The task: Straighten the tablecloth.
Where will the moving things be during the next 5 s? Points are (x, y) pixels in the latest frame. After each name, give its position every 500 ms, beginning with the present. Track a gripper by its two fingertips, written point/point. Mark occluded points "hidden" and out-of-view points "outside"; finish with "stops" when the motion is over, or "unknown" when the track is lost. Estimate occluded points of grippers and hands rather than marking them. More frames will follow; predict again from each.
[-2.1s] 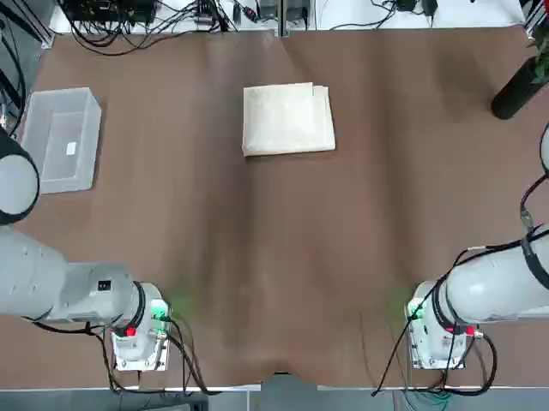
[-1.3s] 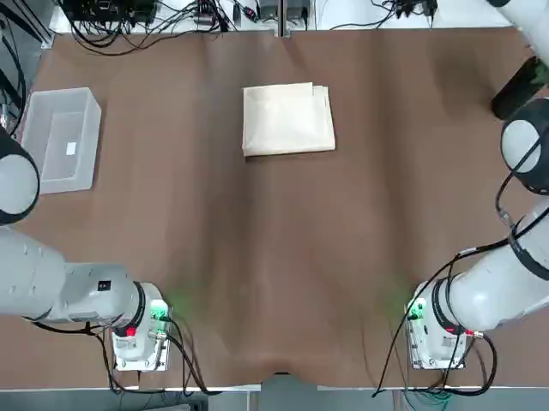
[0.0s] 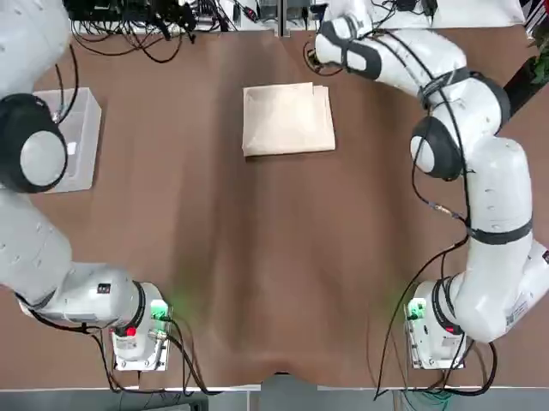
left gripper: (168, 40)/(193, 43) (192, 56)/(216, 58) (217, 71)/(238, 73) (237, 85)/(257, 86) (243, 93)/(262, 95) (244, 98)/(263, 101) (243, 103)/(262, 107) (240, 104)/(261, 110) (238, 108)/(259, 116) (237, 110)/(258, 117) (235, 115)/(255, 122)
right gripper: (314, 69)/(321, 71) (315, 76)/(321, 78) (315, 84)/(320, 86) (316, 90)/(320, 92) stops

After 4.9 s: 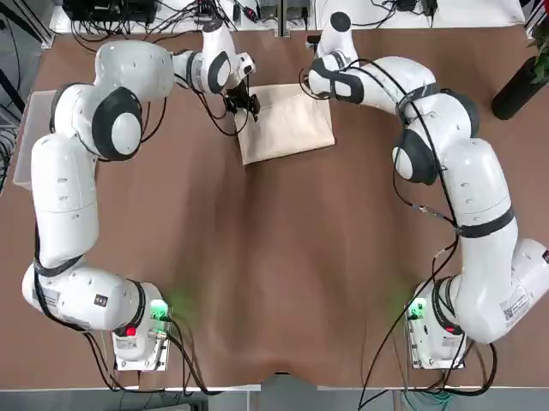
cream tablecloth: (285, 123) (285, 123) (285, 123) (286, 122) (287, 122) (287, 123) (287, 126) (289, 132) (295, 148) (295, 155) (295, 155)
left gripper: (235, 114)/(256, 122) (234, 117)/(253, 123) (237, 117)/(250, 122) (243, 116)/(247, 119) (246, 113)/(250, 116) (258, 132)/(262, 134) (260, 155)/(263, 157) (264, 180)/(267, 181) (269, 202)/(273, 203) (274, 210)/(278, 211) (261, 186)/(280, 201)

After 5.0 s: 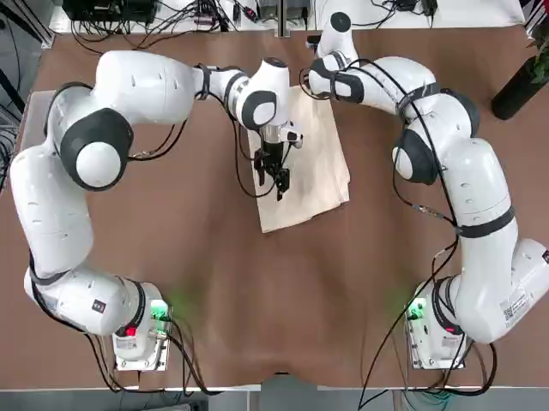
left gripper: (261, 186)/(280, 201) (257, 168)/(277, 182) (247, 127)/(269, 137) (214, 81)/(238, 88) (175, 47)/(202, 51) (155, 37)/(183, 43) (145, 31)/(172, 38) (138, 27)/(166, 33) (133, 23)/(161, 28) (126, 18)/(153, 23) (114, 11)/(141, 15)
right gripper: (316, 90)/(320, 92) (313, 89)/(321, 92) (312, 85)/(328, 87) (328, 80)/(347, 78) (340, 93)/(360, 95) (337, 121)/(355, 129) (331, 138)/(348, 147) (331, 146)/(349, 155) (329, 151)/(347, 160) (326, 154)/(345, 163) (320, 160)/(339, 168)

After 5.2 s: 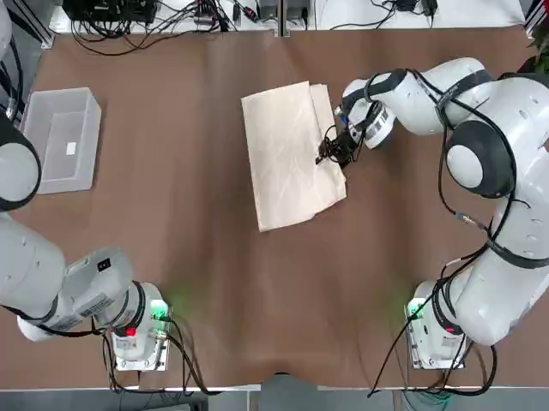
cream tablecloth: (293, 155) (291, 153) (304, 144) (334, 140) (364, 137) (385, 136) (390, 138) stops
right gripper: (317, 163)/(336, 170) (320, 160)/(323, 162) (333, 143)/(335, 146) (362, 138)/(364, 141) (391, 132)/(393, 136) (409, 129)/(413, 133) (412, 127)/(422, 133) (411, 127)/(424, 132) (410, 127)/(424, 133) (411, 131)/(424, 137) (410, 134)/(422, 140)

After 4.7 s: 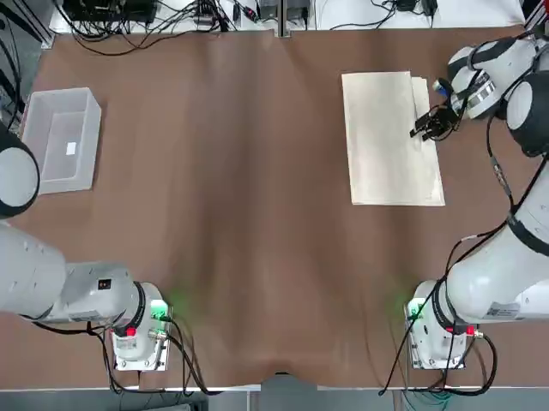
cream tablecloth: (392, 140) (392, 140) (392, 140) (392, 140) (392, 140) (391, 140) (390, 140) (381, 141) (354, 142) (344, 145) (342, 146)
right gripper: (411, 134)/(423, 140) (410, 134)/(421, 140) (409, 133)/(419, 138) (407, 133)/(417, 137) (407, 136)/(411, 139) (394, 132)/(397, 134) (373, 123)/(376, 126) (332, 108)/(334, 112) (278, 114)/(285, 117) (275, 106)/(290, 112) (298, 85)/(320, 89)

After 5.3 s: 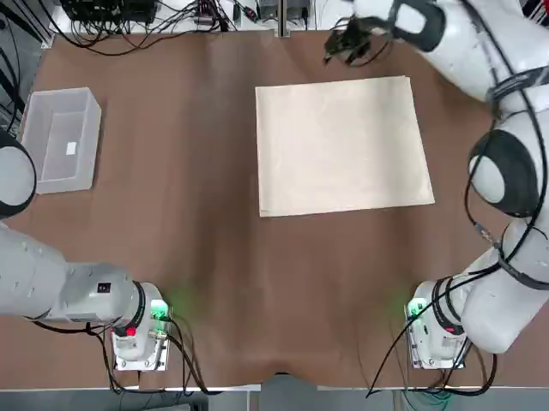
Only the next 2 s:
right gripper: (325, 63)/(347, 64) (400, 32)/(425, 28) (459, 21)/(490, 18) (471, 14)/(505, 12) (472, 10)/(506, 8)

